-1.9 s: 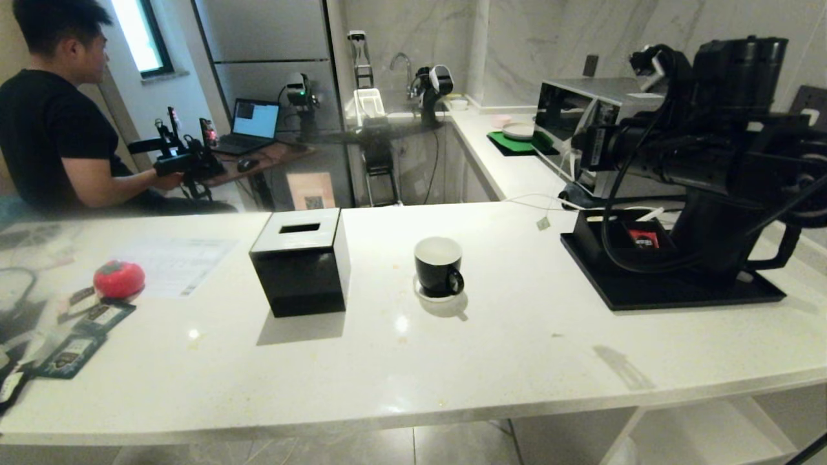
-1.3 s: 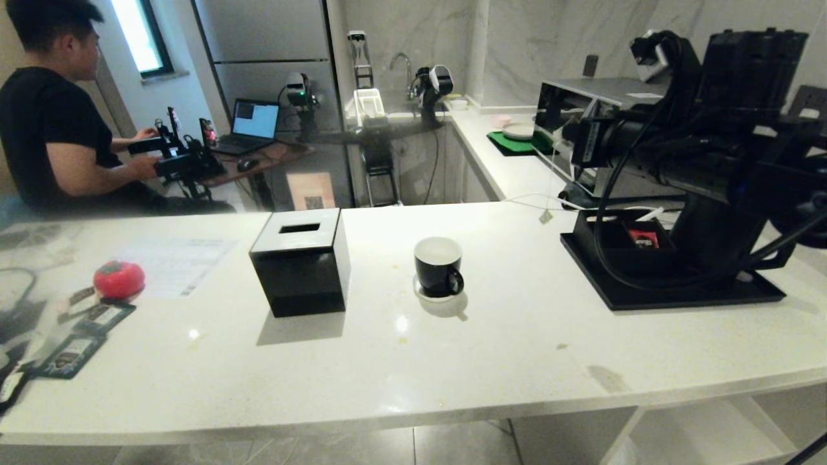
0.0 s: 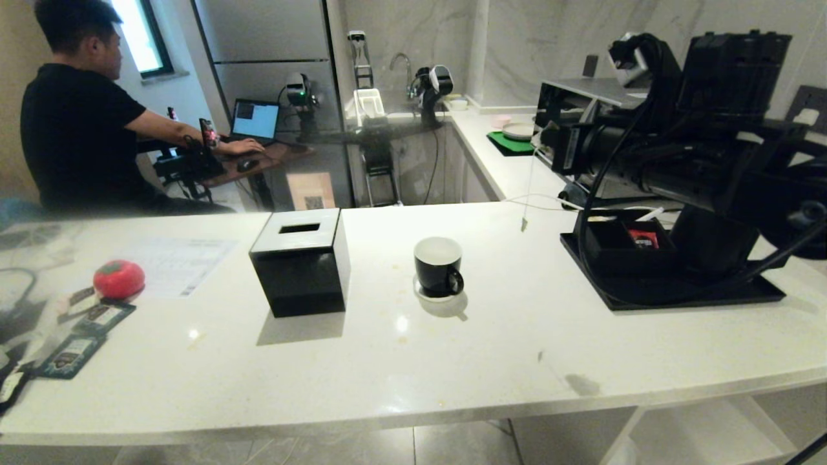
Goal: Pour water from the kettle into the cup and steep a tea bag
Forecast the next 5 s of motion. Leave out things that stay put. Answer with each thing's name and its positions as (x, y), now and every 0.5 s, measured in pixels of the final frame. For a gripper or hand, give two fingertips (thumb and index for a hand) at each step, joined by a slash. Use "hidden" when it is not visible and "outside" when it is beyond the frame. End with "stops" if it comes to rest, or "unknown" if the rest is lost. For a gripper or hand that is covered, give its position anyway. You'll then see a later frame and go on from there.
tea bag with string and tag: (544, 139) (537, 143) (531, 146) (523, 145) (507, 142) (490, 141) (481, 132) (480, 105) (473, 91) stops
hand on the left: (209, 138)/(220, 138) (210, 138)/(220, 138) (211, 138)/(221, 138) (211, 138)/(221, 138) (211, 138)/(221, 138) (211, 138)/(221, 138) (211, 138)/(221, 138) (182, 117)/(193, 117) (167, 113)/(177, 113) (161, 110)/(170, 109) (155, 108)/(165, 106)
hand on the right: (249, 150)/(264, 147) (249, 150)/(264, 147) (249, 150)/(264, 147) (249, 150)/(264, 147) (249, 150)/(264, 147) (249, 150)/(264, 147) (249, 150)/(264, 147) (246, 141)/(260, 139) (210, 119)/(221, 111) (193, 118)/(202, 110) (178, 121)/(186, 113)
robot's left gripper: outside outside outside outside outside outside outside (56, 397)/(58, 398) (180, 263)/(182, 263) (330, 219)/(332, 220) (360, 222)/(395, 227)
robot's right gripper: (546, 133)/(548, 133) (537, 138)/(538, 138) (535, 140)/(537, 140) (527, 138)/(529, 138) (508, 140)/(510, 140) (485, 138)/(487, 138) (477, 132)/(479, 132) (474, 103)/(476, 103) (467, 89)/(469, 89) stops

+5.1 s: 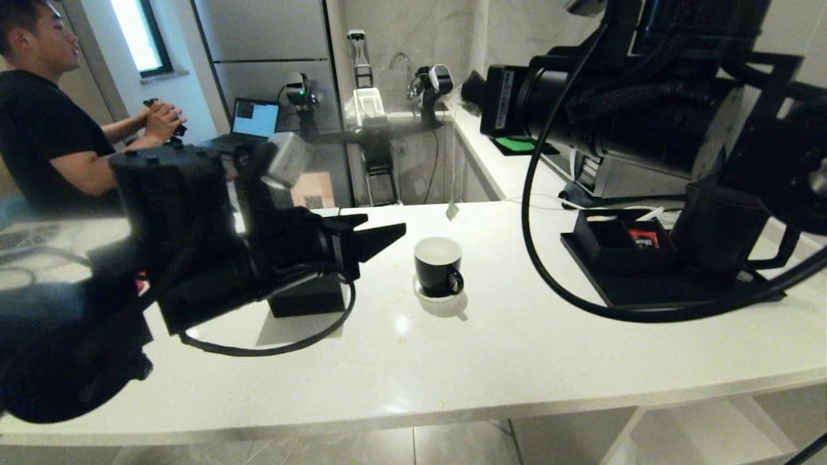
tea bag with string and tag: (473, 88) (477, 82) (481, 79) (484, 76) (486, 82) (487, 87) (487, 88) (486, 90) (490, 95) (498, 104) (505, 115)
hand on the left: (154, 107)/(164, 105) (137, 90)/(144, 84) (159, 107)/(168, 106) (170, 114)/(180, 117) (171, 115)/(182, 118) (167, 116)/(178, 118) (146, 129)/(158, 132) (138, 137)/(150, 138) (136, 137)/(147, 134) (157, 147)/(168, 144) (166, 168)/(177, 169)
hand on the right: (174, 121)/(182, 114) (167, 101)/(177, 96) (197, 123)/(207, 122) (210, 132)/(221, 132) (212, 131)/(223, 132) (210, 132)/(220, 134) (198, 155)/(208, 161) (181, 157)/(193, 166) (178, 178)/(190, 185) (175, 181)/(186, 186) (175, 192)/(187, 194)
robot's left gripper: (367, 221)/(407, 227) (403, 219)/(456, 230) (430, 206)/(488, 220) (437, 213)/(496, 229) (444, 198)/(504, 213) (450, 195)/(500, 206) (471, 203)/(473, 203) stops
robot's right gripper: (468, 86)/(470, 86) (470, 82)/(472, 82) (474, 78)/(476, 78) (477, 75)/(479, 75) (479, 77)/(481, 77) (481, 85)/(483, 85) (480, 86)/(482, 86) (480, 87)/(482, 87) (480, 96)/(482, 96) (497, 102)/(499, 102) (501, 113)/(502, 113)

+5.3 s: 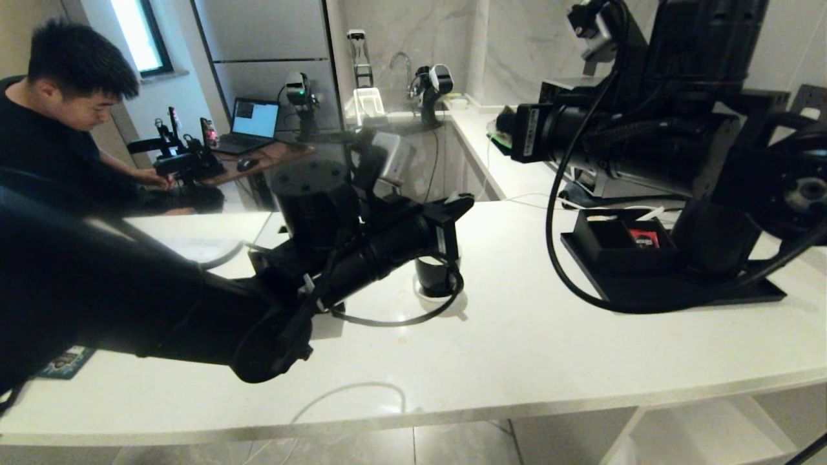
tea bag with string and tag: (508, 121) (518, 130) (516, 145) (513, 160) (514, 168) (515, 171) (513, 174) (504, 180) (501, 213) (504, 262) (510, 260)
hand on the left: (159, 180)/(169, 183) (173, 192)/(184, 199) (175, 192)/(185, 200) (175, 192)/(186, 200) (173, 192)/(182, 199) (174, 192)/(184, 200) (176, 193)/(187, 202) (182, 195)/(192, 204) (184, 195)/(194, 205) (180, 190)/(191, 199) (168, 175)/(178, 180)
robot's right gripper: (505, 118)/(507, 118) (517, 126)/(518, 126) (516, 147)/(518, 147) (514, 156)/(516, 155) (515, 166)/(516, 166) (515, 167)/(517, 167) (515, 168)/(518, 167) (499, 168)/(536, 164) (498, 172)/(551, 165) (507, 187)/(566, 178) (517, 199)/(579, 188)

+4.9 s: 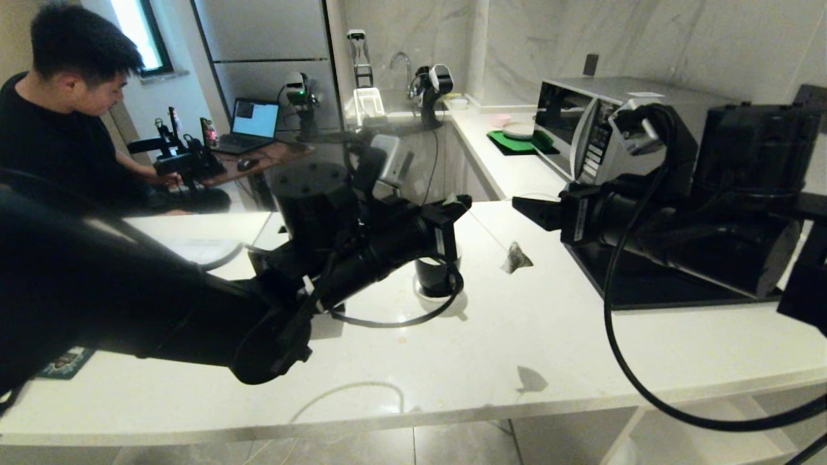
tea bag with string and tag: (516, 258) (474, 269) (432, 279) (456, 274) (481, 268) (483, 275) (464, 291) (439, 294) (443, 276) (448, 282) (453, 288)
hand on the left: (169, 176)/(180, 181) (160, 171)/(171, 176) (151, 165)/(162, 171) (165, 153)/(177, 157) (178, 141)/(192, 142) (179, 135)/(194, 137) (174, 134)/(189, 137) (175, 134)/(190, 134) (177, 133)/(193, 128) outside outside
hand on the right: (171, 212)/(185, 213) (172, 194)/(184, 198) (173, 177)/(184, 183) (161, 184)/(171, 191) (148, 191)/(159, 198) (145, 194)/(155, 201) (147, 194)/(157, 201) (146, 194)/(156, 201) outside outside (63, 159)/(68, 177)
robot's right gripper: (515, 198)/(577, 187) (545, 201)/(614, 192) (562, 194)/(635, 188) (585, 187)/(625, 184) (616, 190)/(618, 190) (657, 203)/(659, 203) (716, 227)/(718, 227) (773, 267)/(775, 268) (819, 307)/(821, 307) outside outside

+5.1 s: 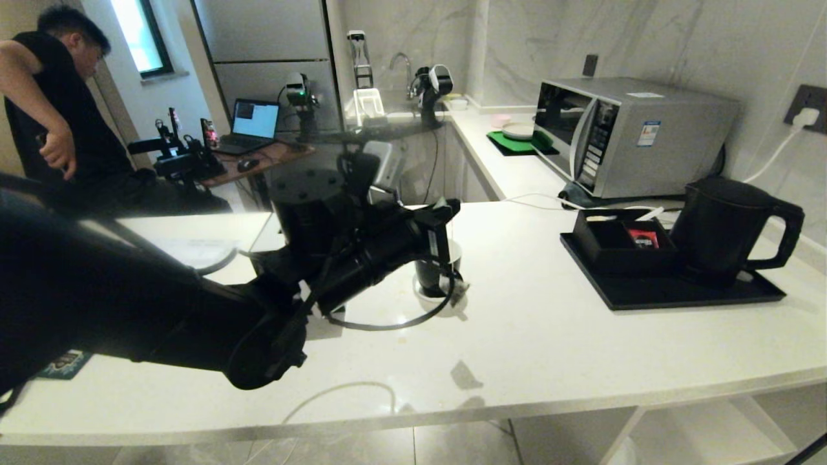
tea bag with string and tag: (454, 289) (453, 296) (452, 303) (448, 293) (436, 274) (434, 268) (440, 258) (440, 243) (437, 235) (442, 250) (437, 254)
hand on the right: (63, 159)/(68, 177) (85, 129)/(92, 145) (107, 100)/(116, 112) (150, 73)/(159, 76) (174, 59)/(181, 56) (178, 59)/(185, 57) outside outside outside outside outside
robot's left gripper: (455, 204)/(457, 204) (455, 202)/(456, 203) (451, 201)/(453, 201) (451, 201)/(453, 201) (450, 200)/(452, 200) (434, 189)/(436, 189) (435, 160)/(437, 160) (442, 155)/(443, 156) (446, 160)/(447, 160) (452, 166)/(453, 166) (446, 177)/(447, 177)

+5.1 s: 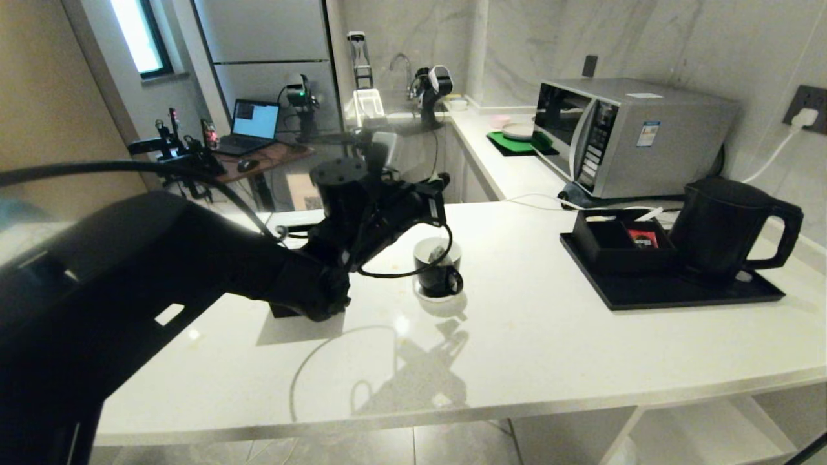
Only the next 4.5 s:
robot's left gripper: (445, 177)/(446, 177) (445, 184)/(447, 184) (445, 203)/(447, 203) (447, 213)/(448, 213) (447, 222)/(448, 223) (446, 216)/(447, 216) (445, 179)/(446, 179) (443, 157)/(444, 157) (443, 159)/(444, 159) (444, 177)/(445, 177)

